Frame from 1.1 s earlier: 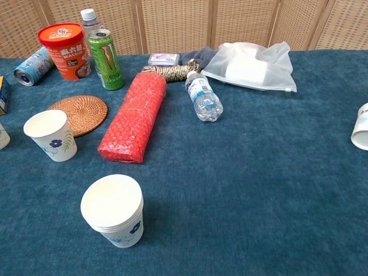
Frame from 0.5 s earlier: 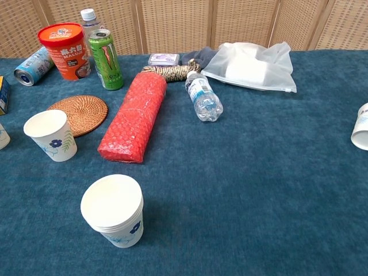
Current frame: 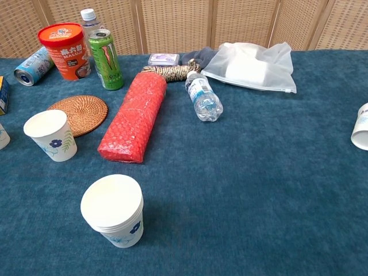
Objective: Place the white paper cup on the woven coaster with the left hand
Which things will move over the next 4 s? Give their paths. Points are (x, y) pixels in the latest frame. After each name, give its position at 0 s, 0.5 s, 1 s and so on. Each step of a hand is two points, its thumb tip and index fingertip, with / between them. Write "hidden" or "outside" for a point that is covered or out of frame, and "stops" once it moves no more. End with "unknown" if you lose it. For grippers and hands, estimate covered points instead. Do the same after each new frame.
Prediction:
white paper cup with blue print: (2, 135) (2, 135) (1, 134) (4, 116) (22, 92) (55, 96) (64, 97) stops
left robot hand: outside outside outside (3, 115)/(9, 83) (23, 96)/(32, 64) (60, 101)/(68, 71) (57, 98)/(66, 53) (0, 72)/(12, 28) outside

